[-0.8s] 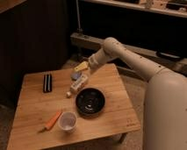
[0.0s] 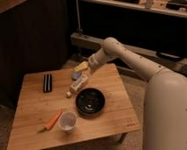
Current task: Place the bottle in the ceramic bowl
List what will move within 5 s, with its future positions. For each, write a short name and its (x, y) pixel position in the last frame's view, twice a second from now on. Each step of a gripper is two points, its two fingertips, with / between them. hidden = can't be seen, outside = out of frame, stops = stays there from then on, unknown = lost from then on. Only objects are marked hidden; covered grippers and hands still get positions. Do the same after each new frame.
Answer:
robot's right gripper: (75, 72)/(88, 72) (75, 72)/(88, 72) (75, 72)/(88, 72) (74, 71)/(89, 71) (76, 71)/(94, 72) (79, 73)/(97, 76) (78, 76)/(95, 79) (77, 78)/(93, 81) (75, 79)/(91, 82) (75, 80)/(91, 82) (76, 81)/(91, 83)

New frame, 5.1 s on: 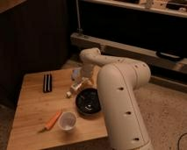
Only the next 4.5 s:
clear plastic bottle with white cap: (78, 86) (81, 88) (82, 88) (83, 87) (85, 82) (87, 77) (93, 79) (94, 91) (95, 97) (95, 99)
robot's right gripper: (78, 81)/(90, 83) (80, 82)/(91, 83) (81, 82)/(90, 83) (84, 79)/(85, 79) (84, 75)/(85, 76) (88, 70)/(89, 70) (97, 73)/(98, 73) (96, 84)/(97, 84) (92, 90)/(102, 90) (88, 88)/(105, 89)

